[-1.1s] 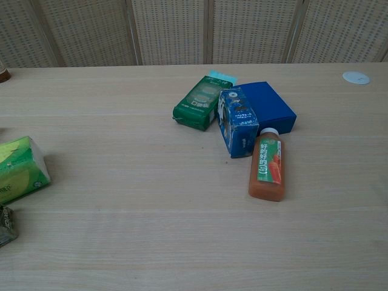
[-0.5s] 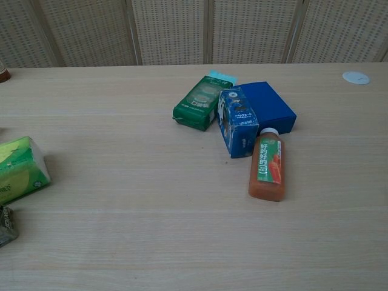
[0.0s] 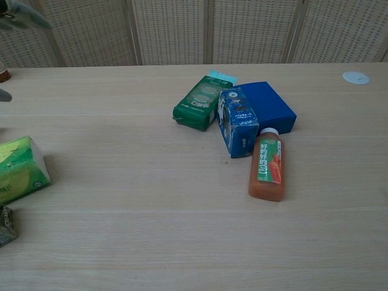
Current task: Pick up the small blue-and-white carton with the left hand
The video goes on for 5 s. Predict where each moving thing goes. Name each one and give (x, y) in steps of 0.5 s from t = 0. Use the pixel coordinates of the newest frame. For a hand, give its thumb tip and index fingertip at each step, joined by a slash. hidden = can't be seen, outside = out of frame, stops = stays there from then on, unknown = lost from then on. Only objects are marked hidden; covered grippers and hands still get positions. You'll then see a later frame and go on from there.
small blue-and-white carton: (238, 122) (238, 122) (238, 122) (238, 122) (238, 122) (238, 122) (233, 122) (218, 116) (209, 82) (209, 19) hidden
green packet with turquoise end: (202, 101) (202, 101) (202, 101) (202, 101) (202, 101) (202, 101) (201, 101) (197, 100) (193, 98) stops
five-fingered robot hand: (11, 98)/(51, 27) (99, 93)/(130, 38) (140, 100)/(178, 50) (173, 116)/(226, 65) (194, 123)/(249, 82) (216, 130)/(269, 92) (221, 144)/(250, 125) (219, 138)/(235, 121) (224, 99)/(233, 79) (230, 30)/(236, 2) outside

